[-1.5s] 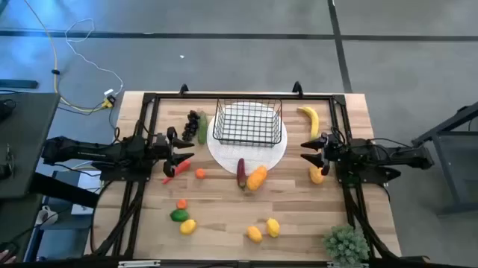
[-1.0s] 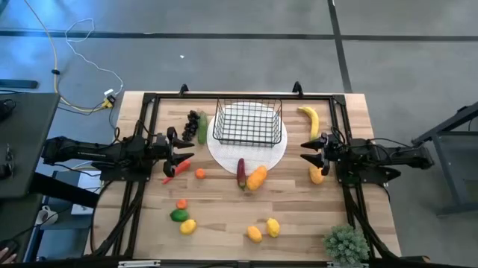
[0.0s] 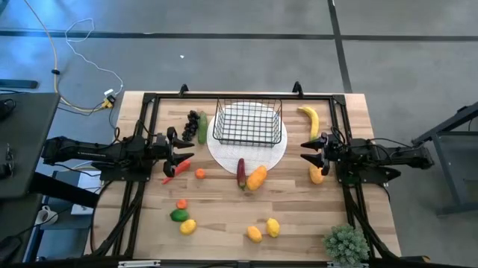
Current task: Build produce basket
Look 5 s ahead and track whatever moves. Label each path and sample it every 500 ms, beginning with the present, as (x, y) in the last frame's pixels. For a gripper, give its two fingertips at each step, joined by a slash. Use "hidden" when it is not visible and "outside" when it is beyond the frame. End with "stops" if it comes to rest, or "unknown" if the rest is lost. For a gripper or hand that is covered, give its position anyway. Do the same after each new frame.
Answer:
robot's right gripper: (300, 154)/(300, 146) (300, 154)/(300, 146) (300, 154)/(300, 146) (300, 155)/(300, 146) (300, 154)/(300, 146) (300, 153)/(300, 146) (302, 146)/(309, 140) (304, 153)/(318, 150) (305, 162)/(321, 160) (308, 169)/(325, 167) (312, 170)/(321, 169)

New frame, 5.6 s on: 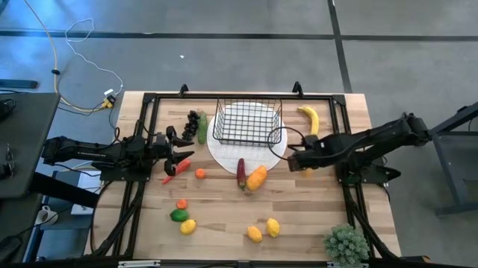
yellow-orange papaya: (308, 163) (290, 131) (272, 109) (263, 110) (259, 115) (262, 118) (264, 119) (266, 119) stops
robot's right gripper: (297, 161)/(307, 160) (282, 132)/(291, 128) (267, 105)/(274, 98) (260, 113)/(264, 106) (258, 122)/(262, 115) (259, 123)/(264, 116) (260, 120)/(266, 113) (262, 120)/(270, 112) (264, 121)/(272, 114) (264, 122)/(273, 115) (262, 119)/(270, 111)

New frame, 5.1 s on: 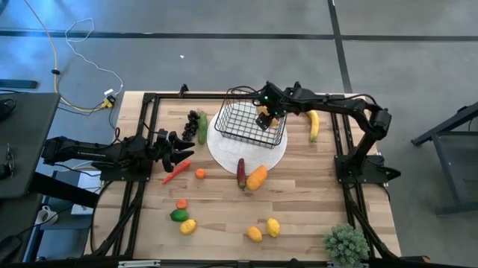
yellow-orange papaya: (267, 116) (269, 116) (269, 117) (265, 122) (261, 132) stops
red chili pepper: (177, 170) (177, 170) (177, 170) (177, 170) (177, 170) (177, 170) (177, 170) (177, 170) (178, 169) (186, 162) (195, 156)
robot's left gripper: (195, 145)/(194, 152) (195, 145)/(194, 152) (195, 145)/(194, 152) (195, 145)/(194, 151) (194, 142)/(194, 150) (182, 145)/(185, 153) (180, 154)/(184, 161) (177, 158)/(183, 166) (177, 162)/(183, 170) (179, 166)/(181, 169) (196, 154)/(197, 155)
robot's right gripper: (261, 118)/(269, 110) (265, 121)/(272, 113) (264, 118)/(271, 109) (266, 120)/(275, 111) (266, 117)/(276, 108) (259, 106)/(270, 97) (259, 102)/(270, 93) stops

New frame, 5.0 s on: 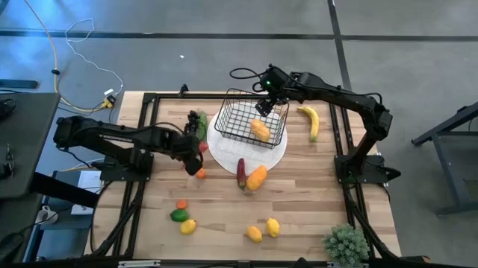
red chili pepper: (195, 156) (211, 129) (225, 115) (235, 126) (241, 134) stops
robot's left gripper: (196, 154)/(197, 155) (214, 122)/(215, 123) (232, 117)/(232, 118) (237, 126)/(237, 128) (236, 126)/(236, 132) (234, 131)/(234, 136) (234, 130)/(235, 136) (229, 122)/(230, 128) (212, 120)/(213, 126) (204, 124)/(205, 130) (203, 124)/(205, 130)
robot's right gripper: (262, 103)/(272, 94) (261, 96)/(273, 88) (266, 87)/(279, 80) (270, 85)/(284, 79) (278, 95)/(293, 89) (282, 106)/(296, 100) (282, 106)/(296, 100) (280, 111)/(294, 105) (271, 137)/(286, 132) (271, 177)/(287, 172) (270, 213)/(284, 205)

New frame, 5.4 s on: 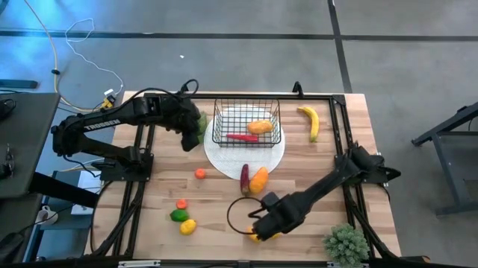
yellow lemon: (273, 227) hidden hidden hidden hidden (232, 138) (232, 127) (234, 108) (232, 113) stops
robot's left gripper: (200, 128)/(202, 133) (193, 138)/(194, 144) (193, 142)/(195, 148) (193, 142)/(195, 148) (193, 142)/(195, 147) (194, 141)/(196, 147) (194, 142)/(196, 147) (193, 142)/(196, 146) (192, 150)/(195, 154) (190, 163)/(193, 168) (189, 169)/(191, 174)
robot's right gripper: (270, 226)/(284, 217) (268, 230)/(281, 221) (269, 229)/(280, 222) (270, 225)/(275, 221) (259, 203)/(263, 199) (235, 160)/(239, 156) (228, 127)/(232, 124) (234, 111)/(237, 107) (233, 118)/(235, 115) (230, 117)/(232, 113) (229, 117)/(233, 111)

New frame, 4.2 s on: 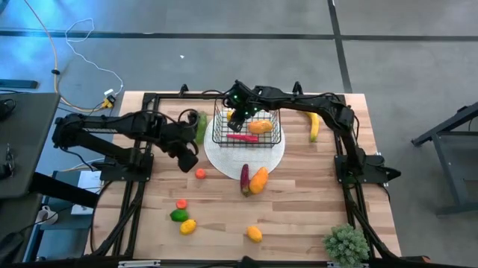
small orange tangerine: (200, 173) (200, 173) (200, 173) (200, 173) (200, 173) (200, 173) (200, 173) (200, 173) (200, 173) (202, 176) (214, 165)
robot's left gripper: (191, 157)/(194, 161) (190, 166)/(192, 171) (188, 170)/(190, 175) (188, 171)/(190, 176) (193, 166)/(194, 177) (198, 167)/(198, 178) (200, 165)/(200, 175) (200, 166)/(201, 176) (199, 170)/(199, 180) (201, 172)/(202, 178) (211, 168)/(211, 173)
robot's right gripper: (232, 119)/(234, 115) (230, 118)/(233, 114) (228, 118)/(233, 111) (231, 116)/(235, 110) (241, 104)/(247, 97) (253, 97)/(259, 90) (255, 99)/(261, 92) (255, 99)/(261, 92) (255, 99)/(261, 92) (257, 100)/(263, 93) (265, 97)/(272, 90)

